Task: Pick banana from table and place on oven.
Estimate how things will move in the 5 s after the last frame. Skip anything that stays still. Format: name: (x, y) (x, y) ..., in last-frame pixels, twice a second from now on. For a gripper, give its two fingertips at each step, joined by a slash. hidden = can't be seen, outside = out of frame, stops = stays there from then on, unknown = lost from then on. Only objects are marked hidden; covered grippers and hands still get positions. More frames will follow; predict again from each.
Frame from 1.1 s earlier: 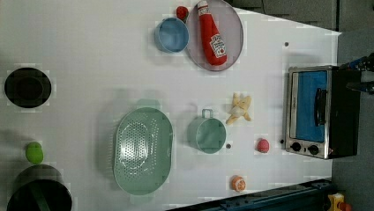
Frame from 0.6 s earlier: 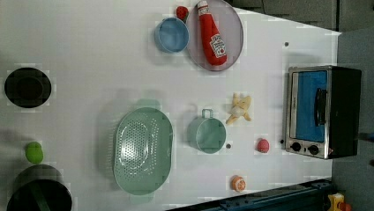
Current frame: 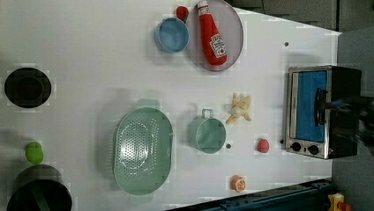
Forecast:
peeled toy banana: (239, 109) (239, 109) (239, 109) (239, 109) (241, 105) (272, 98) (303, 91) (371, 94) (368, 92) (366, 104) (362, 125)
black robot gripper: (325, 105)/(335, 132) (295, 105)/(306, 129) (265, 105)/(277, 126) (236, 105)/(248, 123) (233, 111)/(240, 119) (263, 105)/(270, 114) (293, 100)/(301, 110) outside (364, 99)/(371, 110) (362, 110)/(369, 120) (364, 123)/(371, 140)

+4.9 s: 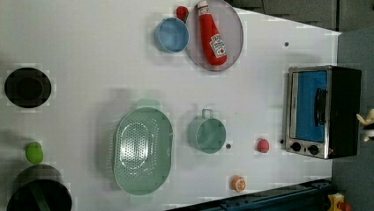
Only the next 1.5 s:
peeled toy banana: (367, 124) (354, 128) stops
black robot gripper: (363, 128)/(369, 138) (364, 109)/(372, 136) (360, 100)/(372, 124) outside

